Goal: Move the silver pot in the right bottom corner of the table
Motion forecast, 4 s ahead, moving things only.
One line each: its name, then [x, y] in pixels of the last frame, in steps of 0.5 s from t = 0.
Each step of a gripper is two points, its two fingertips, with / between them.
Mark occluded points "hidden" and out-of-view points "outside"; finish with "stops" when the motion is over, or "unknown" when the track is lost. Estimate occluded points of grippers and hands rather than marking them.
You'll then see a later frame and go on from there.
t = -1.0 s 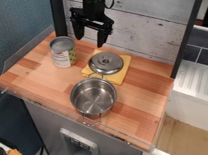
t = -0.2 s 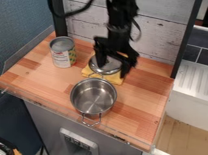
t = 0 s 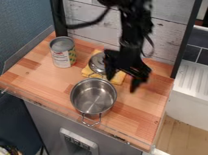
silver pot: [93, 99] [96, 97] [98, 99] [98, 99] [96, 95] [72, 83] [40, 81] [41, 77] [42, 74]
robot gripper: [109, 80]/[132, 92] [111, 95]/[134, 107] [108, 100]/[131, 112] [110, 102]/[126, 109] [112, 104]/[118, 107] [87, 85]/[92, 87] [56, 79]/[59, 82] [56, 77]/[60, 79] [57, 75]/[61, 77]

